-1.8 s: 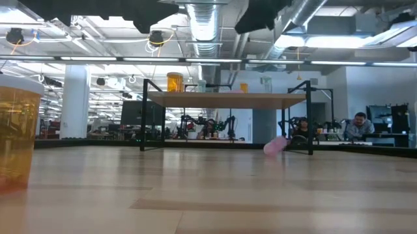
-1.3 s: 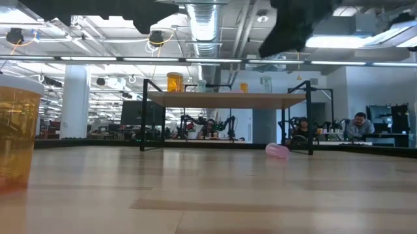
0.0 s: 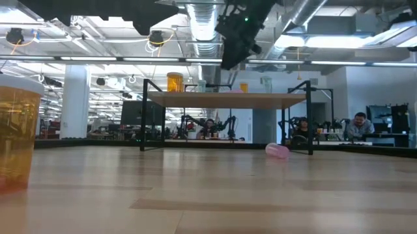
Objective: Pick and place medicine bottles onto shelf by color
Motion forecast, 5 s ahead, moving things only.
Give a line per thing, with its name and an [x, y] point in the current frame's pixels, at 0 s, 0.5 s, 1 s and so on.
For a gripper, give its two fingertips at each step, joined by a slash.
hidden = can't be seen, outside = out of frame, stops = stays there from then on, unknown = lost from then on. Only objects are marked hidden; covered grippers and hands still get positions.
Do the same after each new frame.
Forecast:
small pink medicine bottle: [234, 92] [234, 92] [234, 92] [234, 92] [233, 90] [229, 80] [223, 45] [215, 24] [209, 13] hidden hidden
robot's left gripper: [179, 9]/outside [178, 11]/outside [178, 11]/outside [178, 11]/outside [178, 11]/outside [178, 14]/outside [178, 13]/outside [184, 4]/outside [191, 5]/outside [191, 3]/outside [191, 2]/outside
robot's right gripper: [221, 69]/[226, 71] [224, 87]/[229, 89] [228, 93]/[233, 94] [228, 94]/[234, 96] [228, 94]/[233, 96] [225, 84]/[228, 85] [213, 37]/[216, 41] [212, 17]/[214, 23] [199, 6]/[200, 14] outside/[199, 1] outside

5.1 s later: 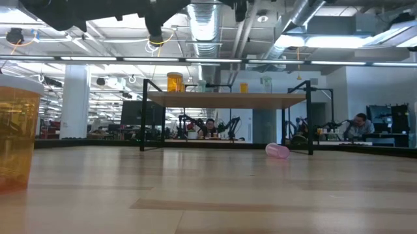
small pink medicine bottle: hidden hidden [188, 2] [188, 2] [189, 3] [195, 14] [211, 39] [226, 64] [223, 74] [221, 83] [221, 85]
robot's left gripper: outside outside outside outside outside outside [200, 18]/[203, 13] [226, 54]/[231, 52] [223, 80]/[229, 80] [220, 82]/[226, 82] [219, 83]/[229, 82]
robot's right gripper: outside outside/[180, 8] outside outside outside/[183, 1] [207, 4]/[209, 21] [247, 16]/[251, 26] outside/[274, 6] stops

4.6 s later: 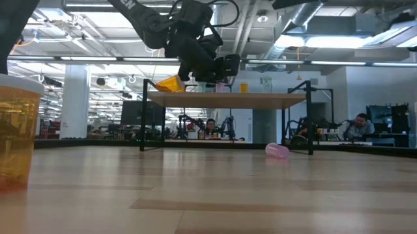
large orange medicine bottle: [170, 85] [170, 86] [172, 87] [173, 88] [173, 88] [173, 88] [173, 88] [173, 88] [173, 88] [175, 87] [176, 70]
robot's left gripper: [220, 82]/[226, 82] [219, 83]/[229, 82] [218, 81]/[230, 81] [217, 72]/[231, 71] [210, 41]/[221, 43] [182, 58]/[187, 55] [180, 81]/[184, 81] [174, 87]/[178, 88] [173, 91]/[176, 91] [174, 91]/[176, 91] [180, 87]/[183, 87]

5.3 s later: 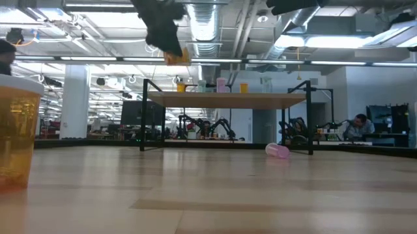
large orange medicine bottle: [177, 57] [175, 33] [173, 53] [178, 67] [183, 74] [183, 77] [182, 79] stops
robot's left gripper: [177, 64]/[180, 62] [174, 37]/[178, 33] [169, 52]/[176, 48] [170, 70]/[179, 68] [180, 74]/[189, 72] [180, 78]/[189, 76] [179, 79]/[189, 78] [178, 79]/[190, 78] [176, 77]/[189, 78] [176, 73]/[189, 73] [178, 74]/[192, 76]

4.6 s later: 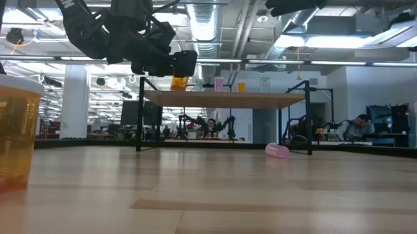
robot's left gripper: [177, 73]/[190, 74] [178, 73]/[191, 77] [179, 72]/[192, 78] [176, 71]/[189, 78] [176, 64]/[190, 72] [170, 43]/[186, 48] [145, 21]/[159, 14] [142, 17]/[153, 9] stops
robot's right gripper: [267, 8]/[272, 16] [267, 7]/[272, 16] [267, 7]/[272, 16] [267, 7]/[272, 16] [267, 7]/[272, 16] [270, 18]/[278, 27] [297, 51]/[307, 58] [272, 111]/[285, 112] [283, 136]/[297, 137] [268, 128]/[281, 134] [267, 150]/[280, 155]

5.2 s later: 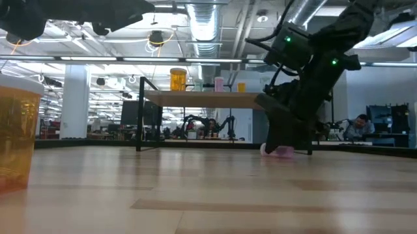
large pink medicine bottle: [277, 151] [275, 151] [274, 151] [272, 147] [269, 142] [240, 85] [227, 68] [225, 72] [225, 79] [226, 84] [226, 86]
robot's right gripper: [266, 152]/[278, 155] [265, 126]/[271, 130] [253, 127]/[263, 131] [253, 153]/[265, 155] [255, 148]/[262, 150] [226, 82]/[232, 86] [217, 49]/[224, 54] [216, 65]/[223, 68] [217, 74]/[224, 76] [215, 77]/[225, 79] [219, 62]/[228, 65]

